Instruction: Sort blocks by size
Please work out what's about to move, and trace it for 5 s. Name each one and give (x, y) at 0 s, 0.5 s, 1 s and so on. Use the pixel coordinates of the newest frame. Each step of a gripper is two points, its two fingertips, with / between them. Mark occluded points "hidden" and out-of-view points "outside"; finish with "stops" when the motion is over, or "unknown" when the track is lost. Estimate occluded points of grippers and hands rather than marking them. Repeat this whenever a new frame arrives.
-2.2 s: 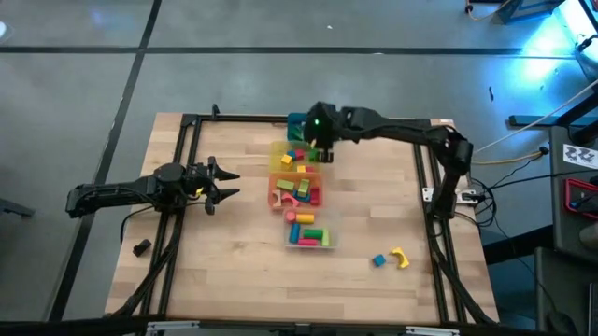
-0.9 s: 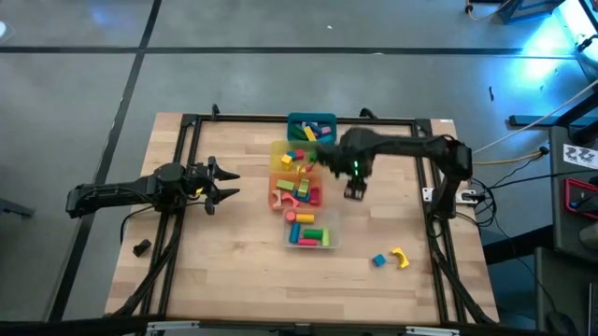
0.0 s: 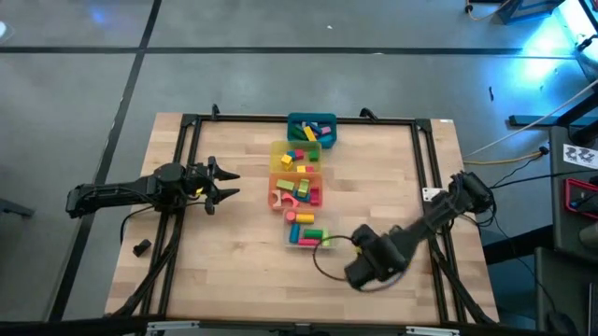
robot's right gripper: (369, 258)/(380, 249) (373, 269)/(385, 262) (373, 264)/(384, 257) (376, 274)/(386, 266) (376, 265)/(385, 256) (378, 266)/(386, 257) (376, 263)/(381, 256) (355, 239)/(358, 231) (324, 177)/(326, 169) (295, 153)/(299, 143) (333, 183)/(337, 172)

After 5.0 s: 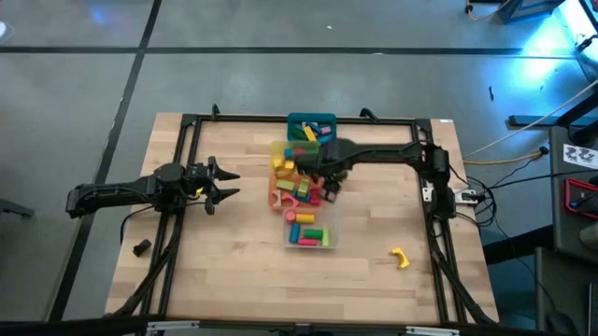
robot's right gripper: (333, 183)/(337, 172) (357, 223)/(359, 211) (385, 232)/(394, 225) (395, 259)/(404, 253) (400, 263)/(408, 257) (396, 254)/(401, 251) (398, 256)/(403, 252) (399, 256)/(404, 252) (397, 256)/(401, 253) (385, 243)/(386, 242) (359, 210)/(360, 209)

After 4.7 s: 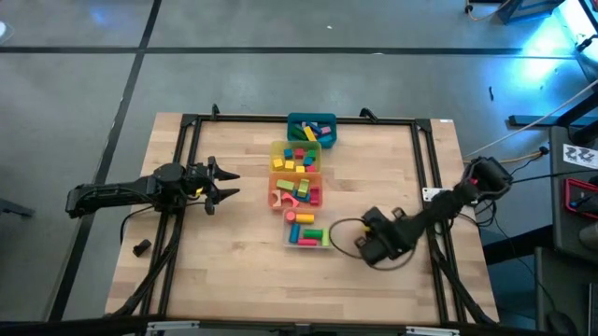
yellow arch block: hidden hidden (297, 178) (290, 179) (282, 183) stops
robot's right gripper: (372, 229)/(374, 227) (343, 195)/(344, 194) (302, 180)/(303, 178) (300, 182)/(304, 173) (334, 167)/(339, 155) (375, 164)/(381, 154) (379, 181)/(383, 173) (386, 177)/(389, 169) (377, 184)/(379, 175) (375, 194)/(375, 183) (375, 193)/(375, 182)

